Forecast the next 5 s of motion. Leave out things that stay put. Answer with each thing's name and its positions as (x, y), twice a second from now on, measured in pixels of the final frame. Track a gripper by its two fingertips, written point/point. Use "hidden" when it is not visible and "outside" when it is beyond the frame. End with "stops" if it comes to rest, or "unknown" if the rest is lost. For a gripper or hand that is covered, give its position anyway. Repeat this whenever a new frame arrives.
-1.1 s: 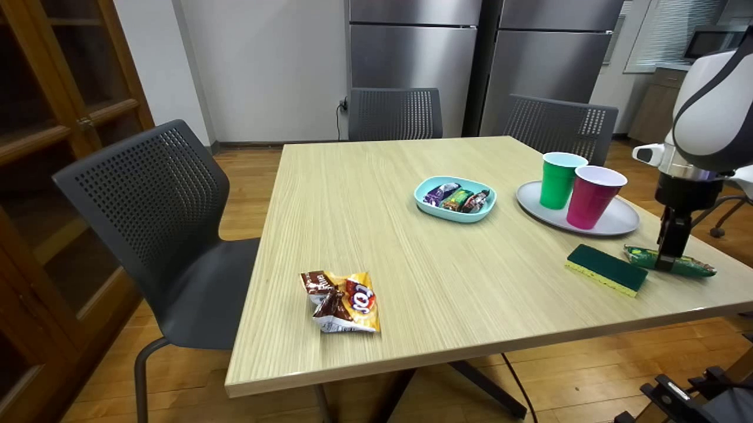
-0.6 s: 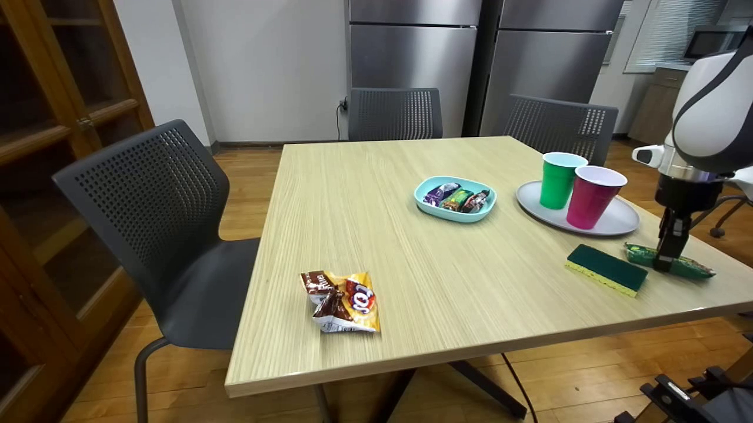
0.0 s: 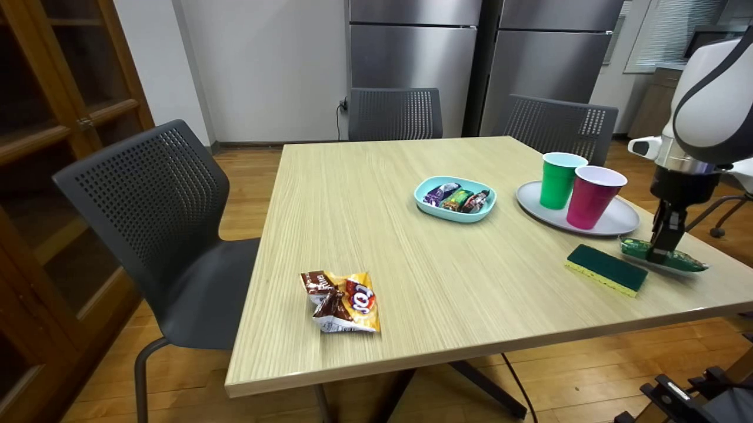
green wrapped snack bar: (664, 255) (653, 244) (616, 227) (583, 208) (549, 189) (515, 175) (484, 176) (465, 180) (459, 183) (456, 188) (454, 192)
gripper: (654, 252)/(656, 262) (646, 241)/(649, 252) (610, 224)/(611, 234) (577, 199)/(574, 207) (546, 181)/(542, 188) (514, 173)/(508, 179) (483, 174)/(475, 180) (464, 179)/(455, 184) (460, 181)/(450, 186) (459, 183)/(450, 187) (467, 177)/(447, 186)

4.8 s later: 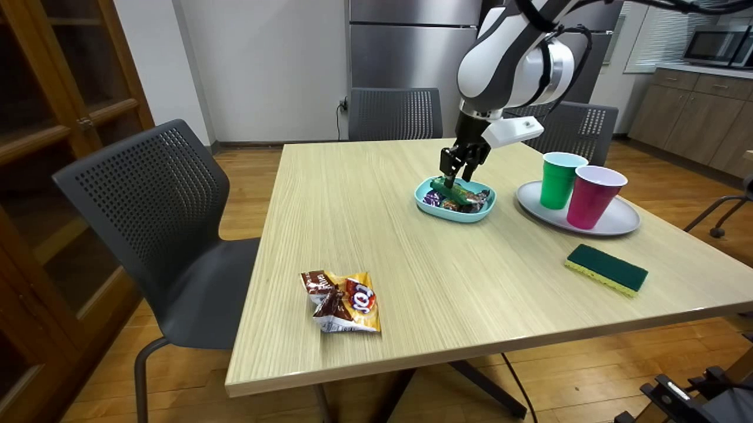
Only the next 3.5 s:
gripper: (464, 181)/(449, 187) (468, 172)/(444, 182) (477, 161)/(450, 167) (512, 161)/(483, 164) (544, 173)/(514, 175) (582, 188)/(552, 191) (597, 189)/(567, 195) (597, 188)/(567, 194)

